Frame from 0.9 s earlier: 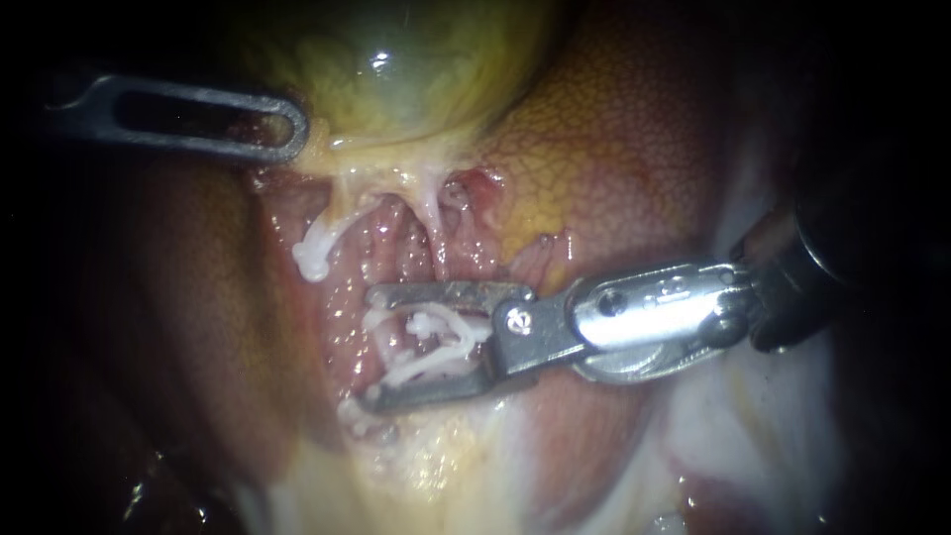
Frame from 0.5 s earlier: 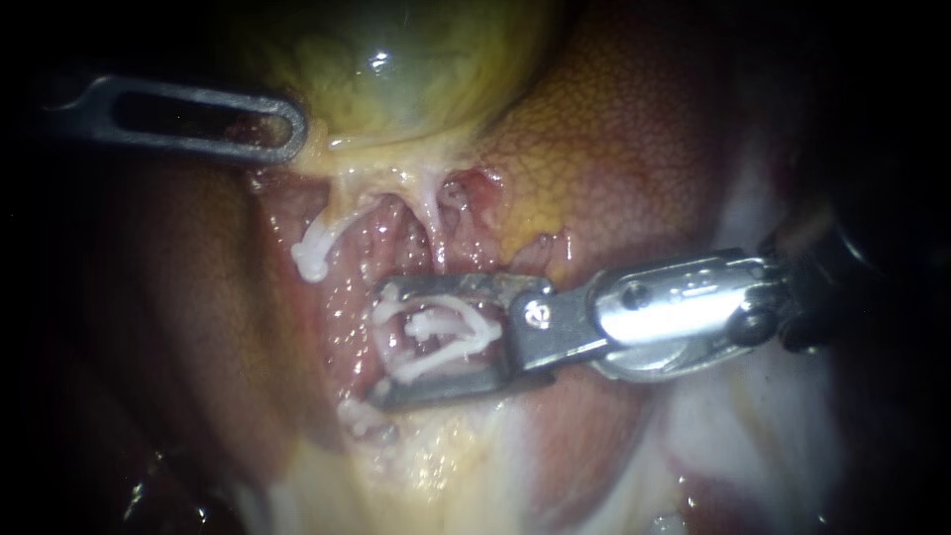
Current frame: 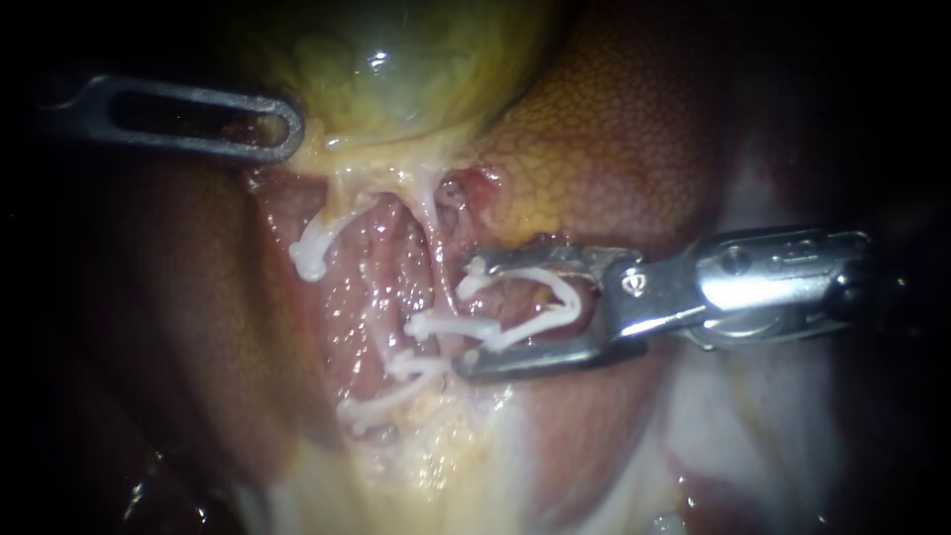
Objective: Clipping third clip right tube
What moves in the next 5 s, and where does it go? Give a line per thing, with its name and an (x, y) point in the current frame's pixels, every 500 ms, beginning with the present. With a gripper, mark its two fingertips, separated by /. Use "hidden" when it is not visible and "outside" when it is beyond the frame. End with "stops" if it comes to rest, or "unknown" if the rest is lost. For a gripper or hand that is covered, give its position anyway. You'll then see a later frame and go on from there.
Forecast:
white surgical clip: (522, 308) (514, 263) (467, 252) (431, 253) (414, 252) (406, 245) (406, 240) (411, 227) (406, 239) (408, 233) (408, 219)
thin pink tissue tube: (440, 278) (438, 278) (435, 278) (420, 277) (407, 275) (401, 272) (400, 271) (407, 272) (420, 276) (433, 277) (435, 276)
right gripper: (467, 260)/(458, 370) (462, 229)/(447, 314) (410, 225)/(410, 294) (369, 227)/(378, 294) (352, 228)/(361, 292) (346, 223)/(350, 281) (346, 221)/(350, 274) (352, 207)/(352, 253) (345, 219)/(344, 262) (347, 215)/(345, 255) (346, 204)/(344, 236)

